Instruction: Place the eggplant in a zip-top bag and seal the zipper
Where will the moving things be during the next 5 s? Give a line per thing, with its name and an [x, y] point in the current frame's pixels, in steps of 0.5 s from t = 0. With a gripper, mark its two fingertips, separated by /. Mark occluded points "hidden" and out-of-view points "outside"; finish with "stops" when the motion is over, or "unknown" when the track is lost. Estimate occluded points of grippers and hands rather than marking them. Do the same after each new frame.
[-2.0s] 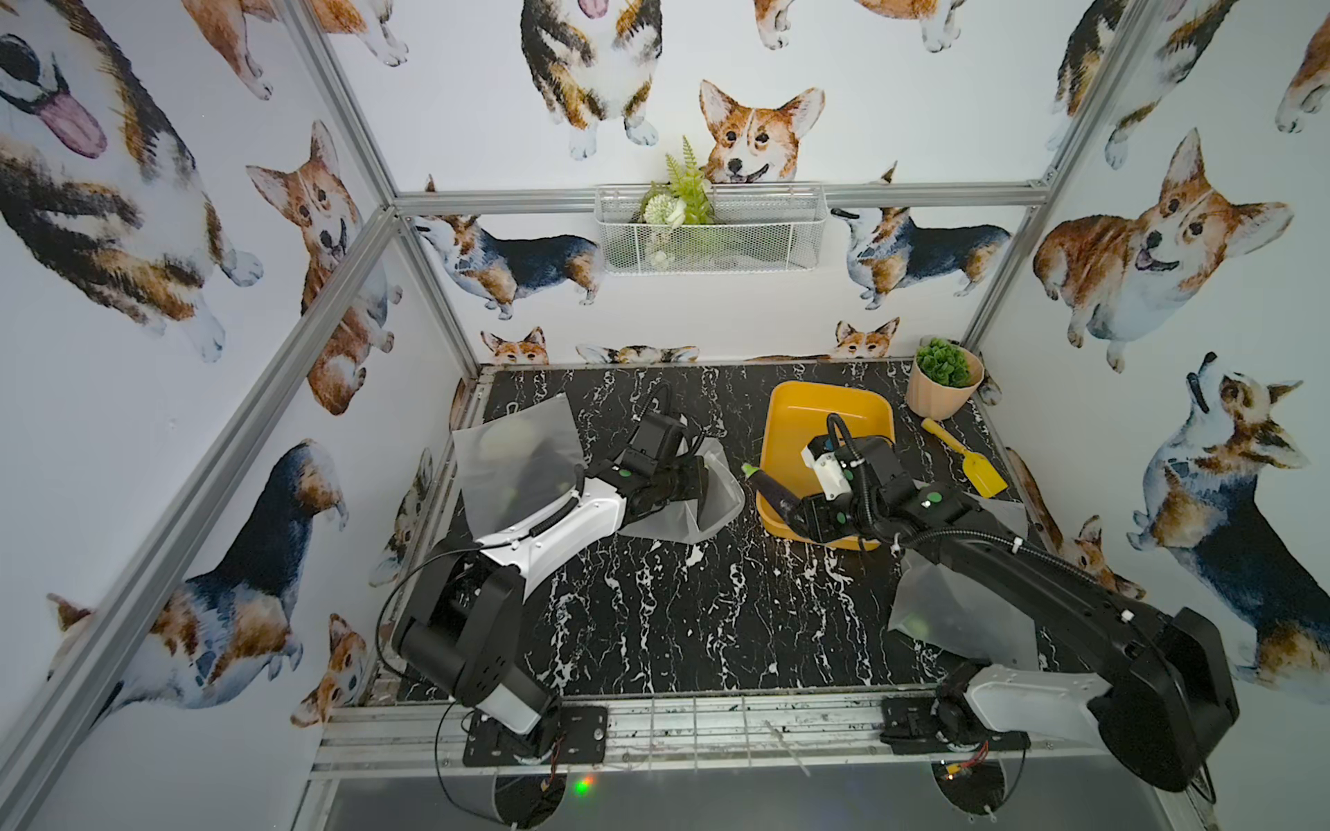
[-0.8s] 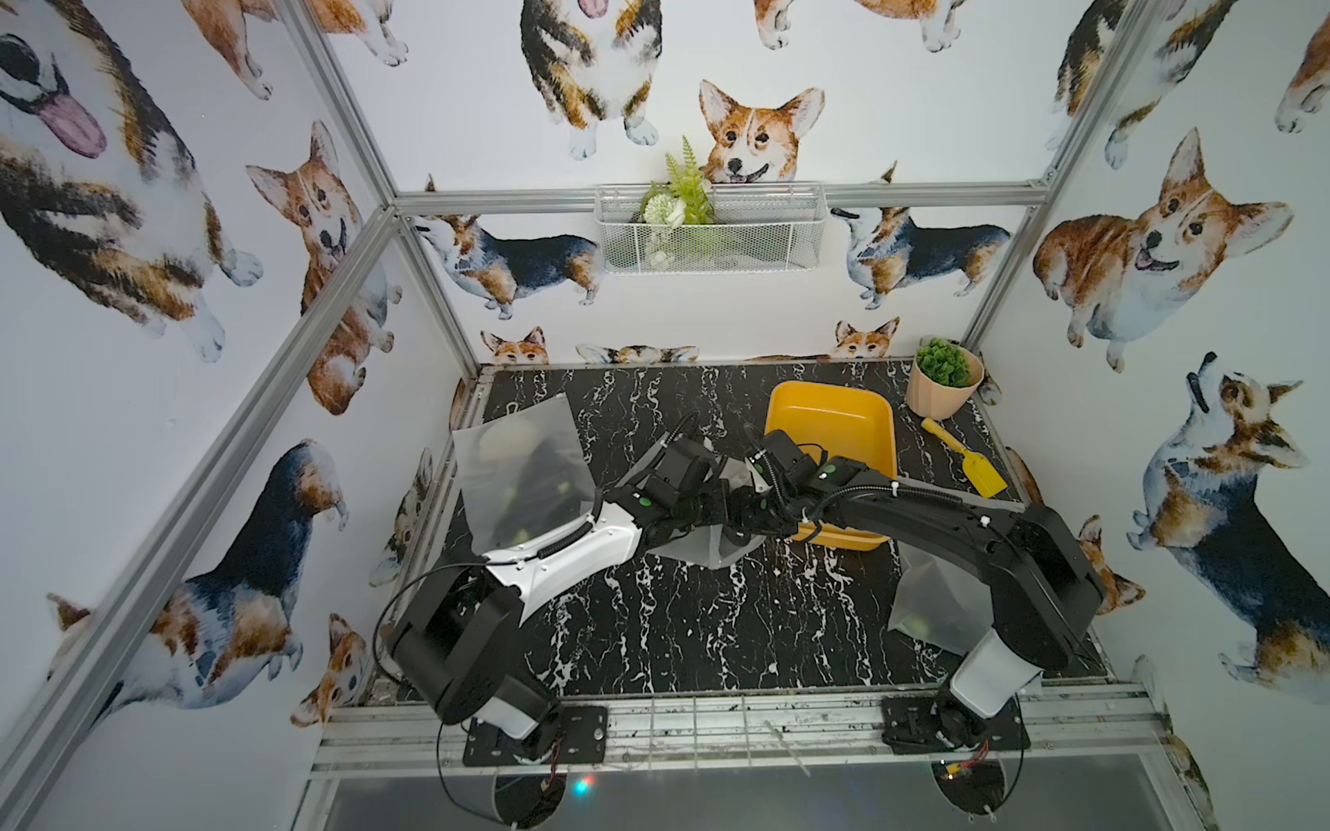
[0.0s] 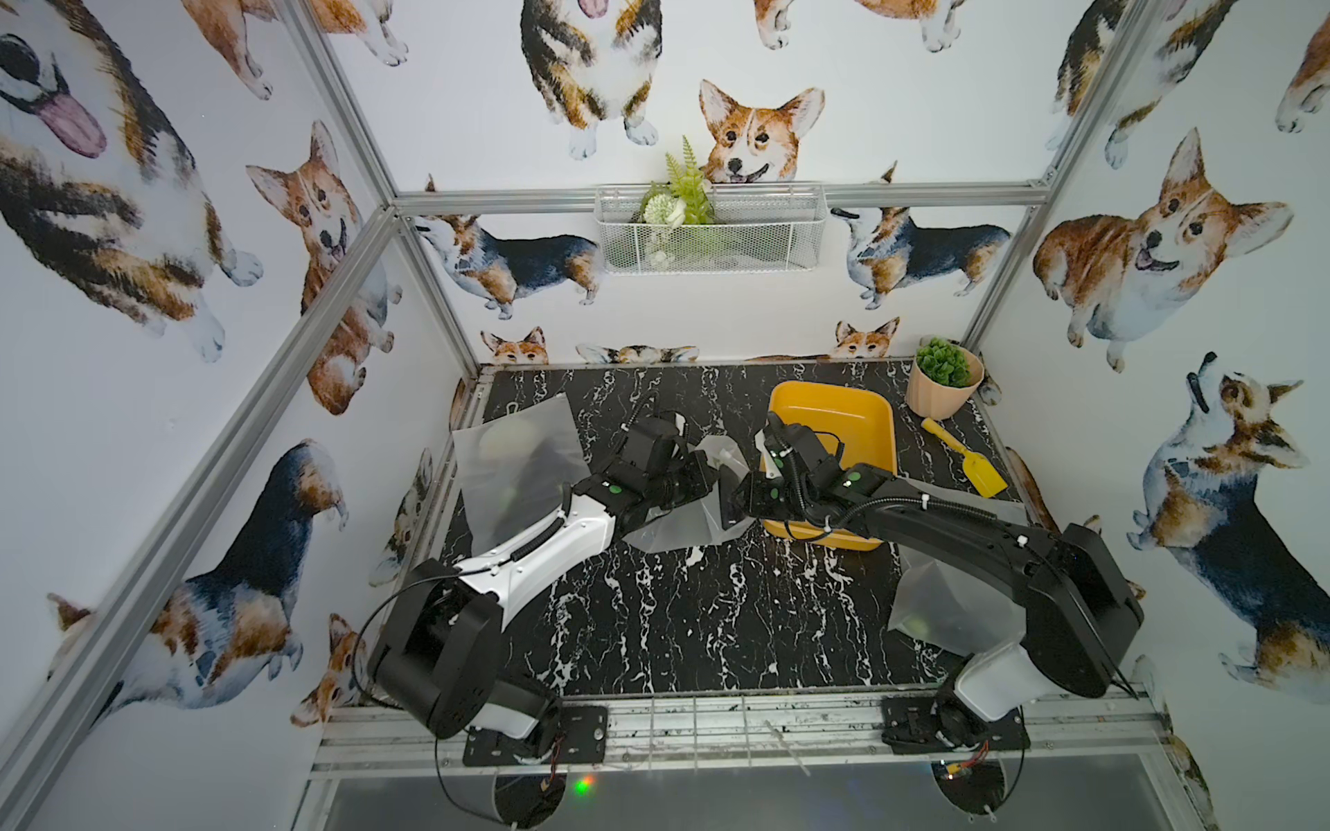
dark purple eggplant: [727, 492] [721, 490] [712, 492] [708, 491] [707, 493] [706, 498] [706, 507] [708, 511] [707, 515] [705, 517] [701, 502]
robot's left gripper: [717, 474]/[717, 474] [708, 469]/[708, 469] [705, 469]/[705, 469] [701, 469]/[701, 469] [698, 491]/[698, 491] [696, 473]/[696, 473] [701, 489]/[701, 489] [702, 500]/[702, 500] [707, 500]/[707, 500] [702, 497]/[702, 497] [652, 453]/[672, 462]
robot's right gripper: [731, 499]/[744, 501] [747, 501]/[776, 503] [745, 491]/[764, 492] [733, 490]/[745, 491] [732, 472]/[733, 472] [713, 473]/[732, 472] [789, 460]/[808, 456] [765, 486]/[776, 465] [752, 498]/[760, 468] [743, 486]/[744, 481] [745, 480]/[746, 480]

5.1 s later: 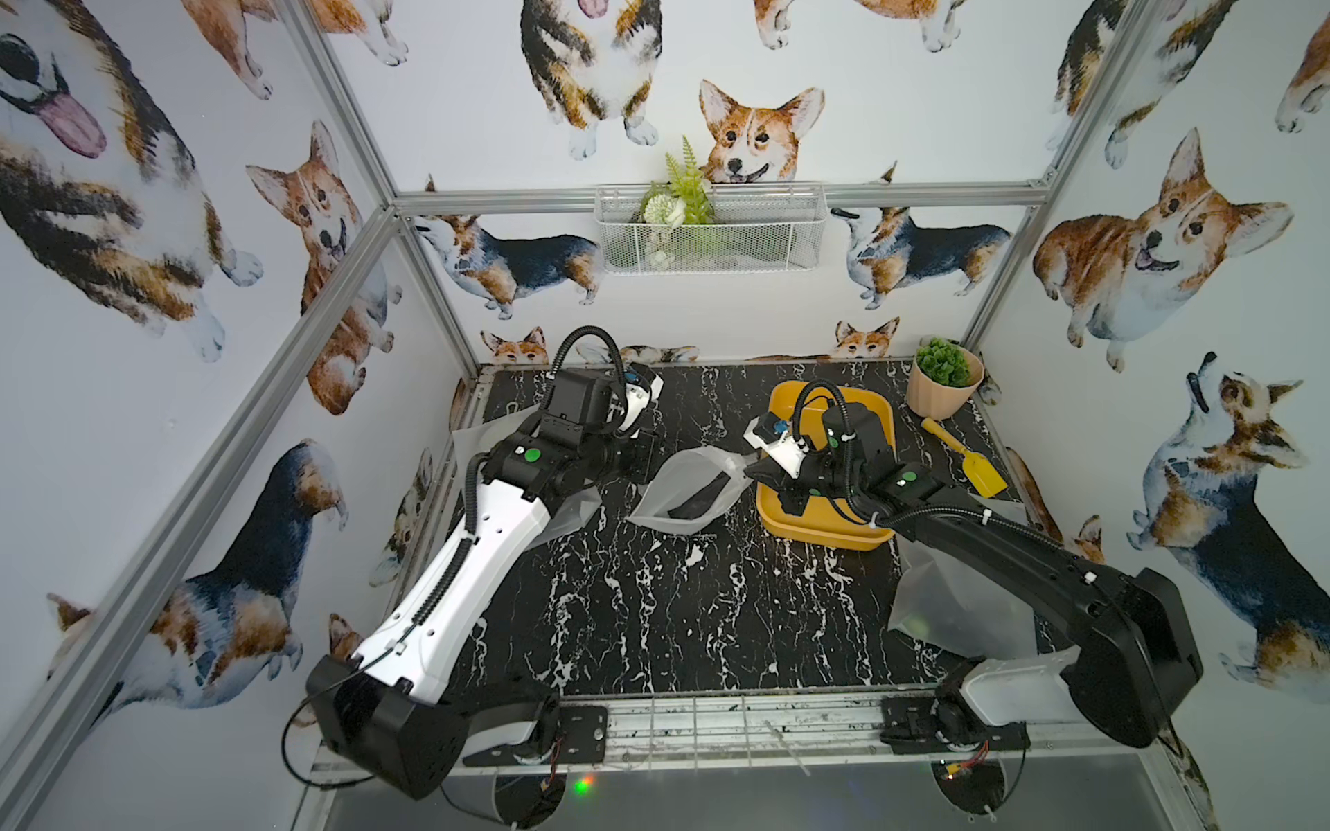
translucent zip-top bag: [688, 490] [684, 487] [680, 488] [679, 492] [679, 491] [689, 508] [703, 536] stops
robot's left gripper: [654, 443]/[673, 449] [706, 455]/[728, 473] [708, 444]/[723, 457] [709, 438]/[731, 448] [712, 454]/[730, 465] [716, 468]/[731, 481] [699, 476]/[713, 484] [675, 539]/[691, 543] [672, 559]/[684, 561] [670, 573]/[680, 575] [671, 572]/[681, 574]
robot's right gripper: [745, 473]/[745, 472] [738, 462]/[738, 461] [733, 463]/[733, 463] [733, 465]/[733, 464] [734, 462]/[734, 461] [733, 463]/[733, 463] [761, 471]/[765, 467] [785, 565]/[790, 564] [758, 558]/[763, 557] [761, 572]/[767, 570] [755, 578]/[763, 576]

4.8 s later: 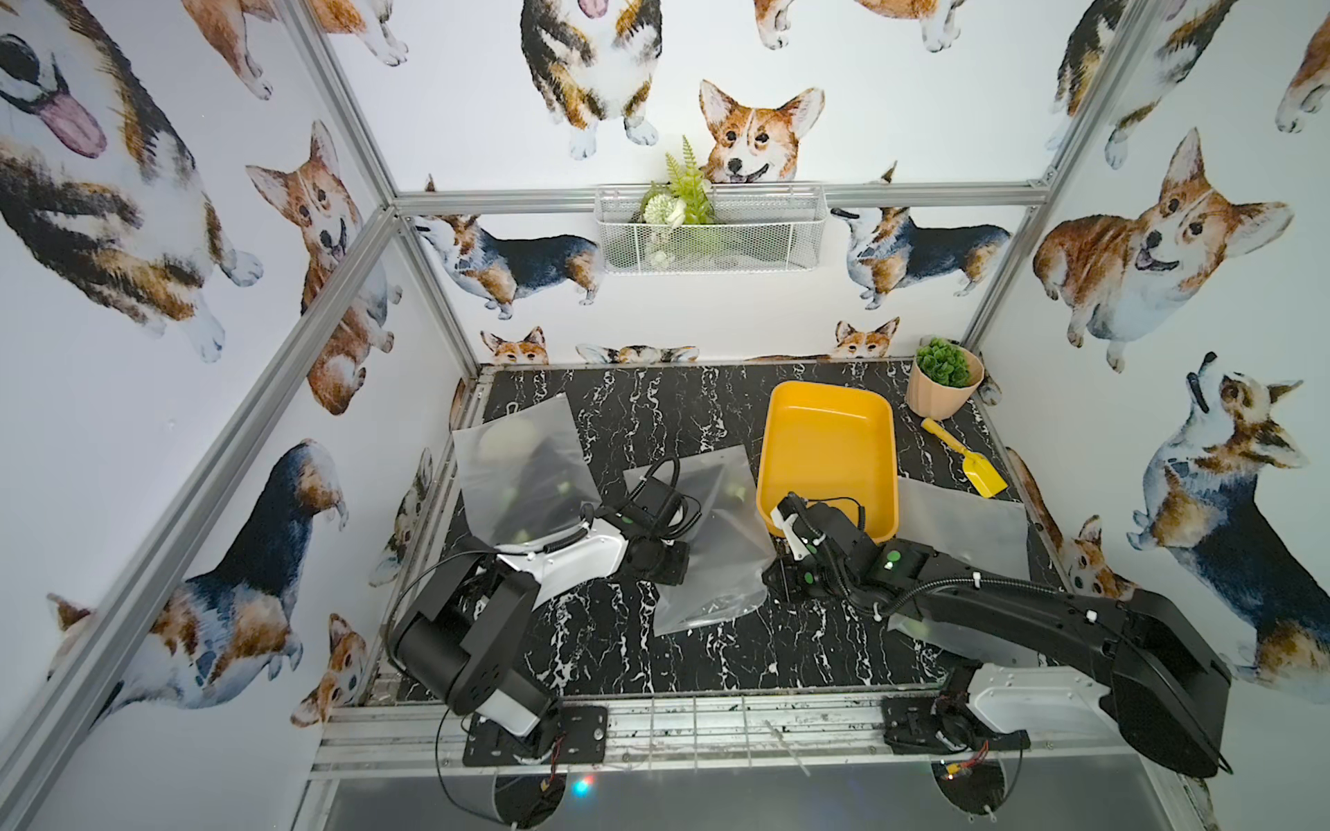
translucent zip-top bag: [700, 538] [700, 538] [700, 538] [700, 538] [706, 541] [711, 537] [702, 518] [694, 500] [684, 486] [673, 474] [670, 487]
robot's left gripper: [672, 571]/[682, 573] [671, 573]/[680, 575] [671, 574]/[680, 575] [672, 574]/[682, 575] [663, 569]/[672, 570] [663, 526]/[675, 526] [720, 481]/[743, 501] [735, 444]/[760, 466] [728, 452]/[752, 476] [715, 444]/[715, 445] [695, 460]/[695, 460]
robot's right gripper: [763, 580]/[770, 579] [756, 572]/[765, 570] [755, 579]/[768, 576] [756, 579]/[759, 578] [773, 569]/[774, 569] [790, 553]/[791, 553] [782, 446]/[783, 447] [771, 427]/[773, 428] [765, 425]/[766, 426] [760, 416]/[774, 424] [754, 449]/[766, 438]

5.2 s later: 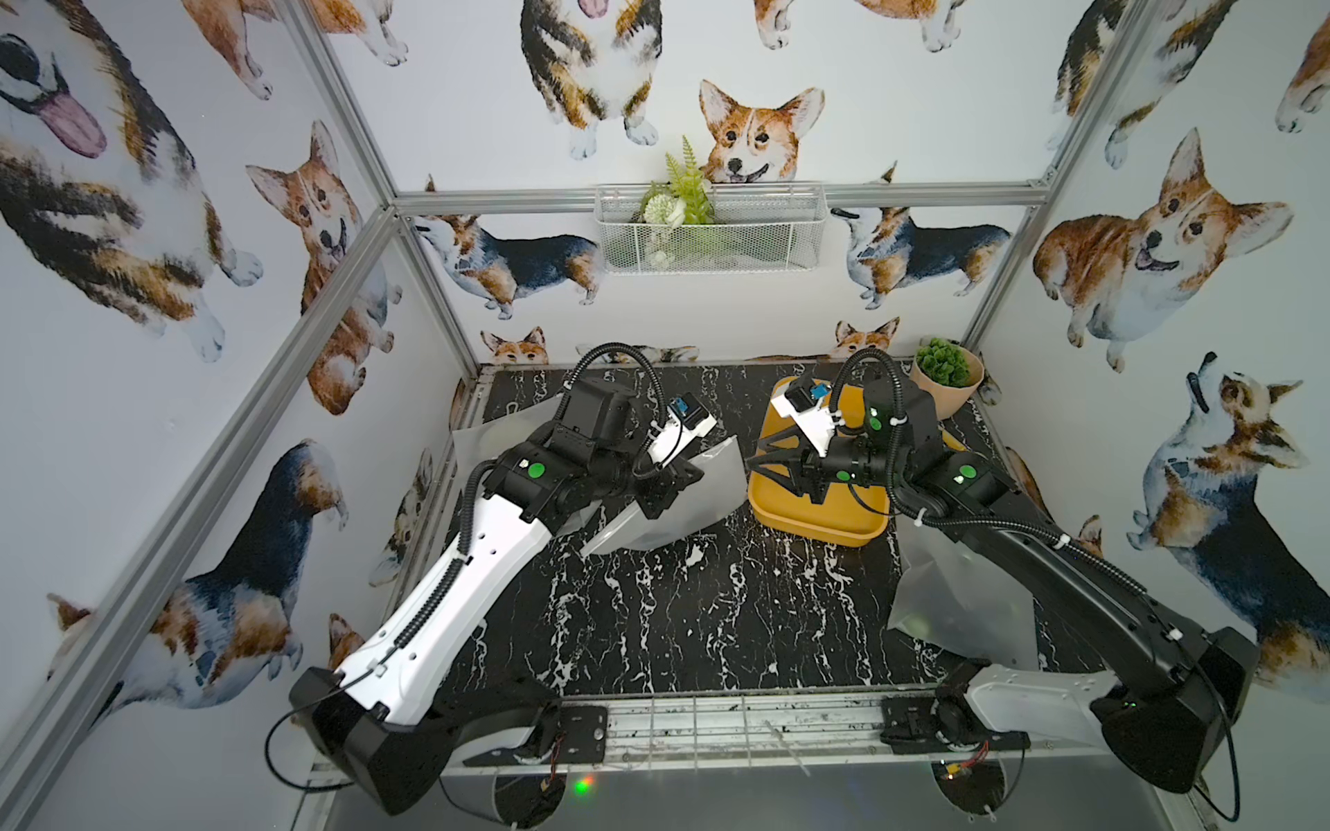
translucent zip-top bag: [671, 499] [671, 509] [669, 515] [665, 515] [657, 519] stops
robot's right gripper: [749, 463]/[758, 446] [737, 470]/[739, 446] [731, 462]/[731, 457] [721, 468]/[721, 468] [715, 469]/[715, 469] [717, 467]/[717, 467] [713, 474]/[713, 473] [714, 473]/[714, 473] [712, 472]/[712, 471] [723, 459]/[723, 459] [716, 497]/[715, 476]

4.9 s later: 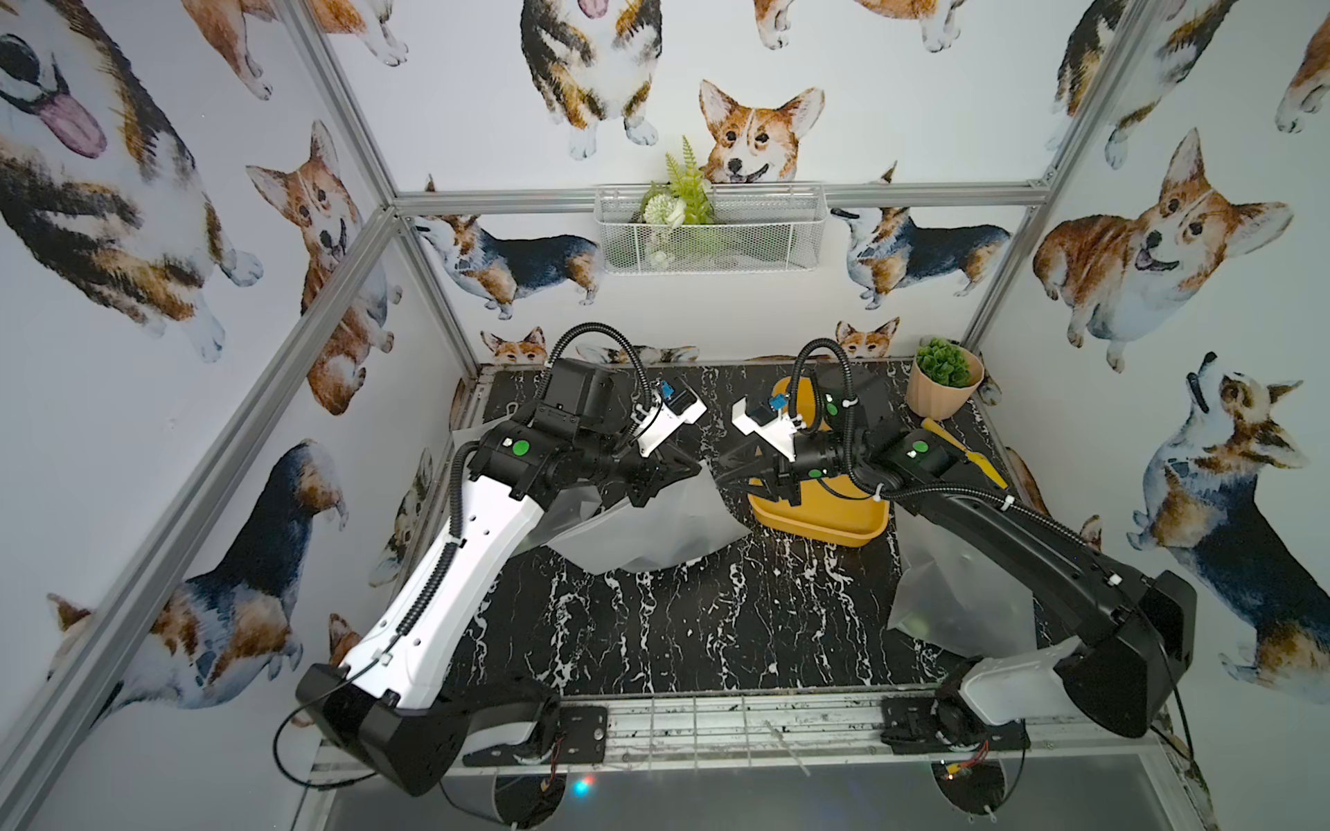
robot's right gripper: [718, 482]/[720, 463] [707, 498]/[706, 474] [713, 491]/[713, 467] [704, 481]/[703, 473] [703, 483]/[703, 482] [703, 483]/[703, 482] [714, 490]/[715, 474] [709, 495]/[709, 492] [705, 497]/[705, 497] [708, 490]/[708, 490] [702, 505]/[702, 485]

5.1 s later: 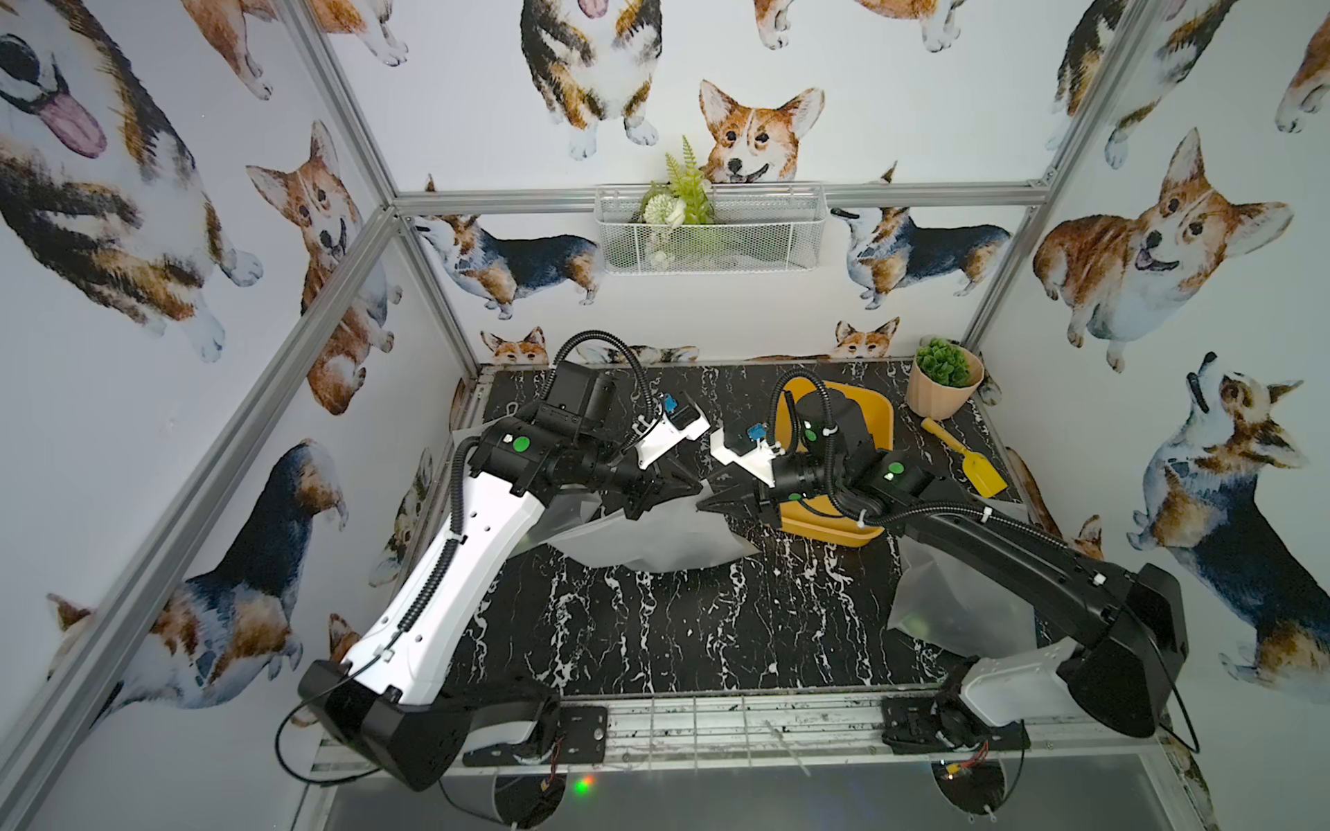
translucent zip-top bag: [652, 530] [652, 530] [652, 530] [664, 530] [676, 529] [679, 526] [684, 519] stops
robot's left gripper: [699, 486]/[700, 487] [697, 480]/[703, 493] [700, 485]/[700, 486] [699, 482]/[699, 483] [695, 481]/[696, 482] [690, 477]/[691, 479] [685, 483]/[688, 489] [676, 457]/[688, 475] [695, 448]/[703, 462] stops
robot's right gripper: [698, 505]/[698, 487] [693, 500]/[693, 499] [692, 497]/[692, 497] [701, 487]/[701, 486] [702, 482]/[702, 482] [699, 475]/[699, 474] [703, 460]/[703, 459] stops

